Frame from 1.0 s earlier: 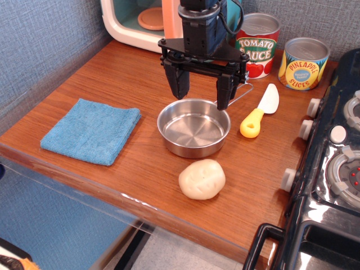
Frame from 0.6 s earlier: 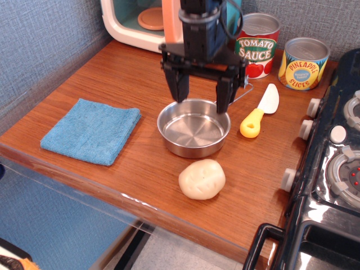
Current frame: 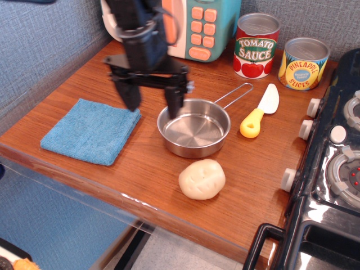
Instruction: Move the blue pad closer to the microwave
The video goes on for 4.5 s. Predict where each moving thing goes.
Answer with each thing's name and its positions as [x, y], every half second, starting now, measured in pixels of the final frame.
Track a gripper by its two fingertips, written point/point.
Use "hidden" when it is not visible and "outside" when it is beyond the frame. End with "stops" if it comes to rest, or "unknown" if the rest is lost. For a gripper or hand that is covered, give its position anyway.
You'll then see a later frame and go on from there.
blue folded cloth: [91, 131] [91, 131] [91, 131] [92, 131] [92, 130] [108, 118] [124, 105] [130, 100] stops
black robot gripper: [133, 111]/[174, 119] [93, 125]/[130, 133] [75, 128]/[109, 137] [81, 135]/[112, 149] [82, 138]/[113, 151] [101, 114]/[130, 127] [120, 90]/[147, 103] [131, 77]/[157, 91] [141, 71]/[166, 84] [136, 48]/[166, 57]

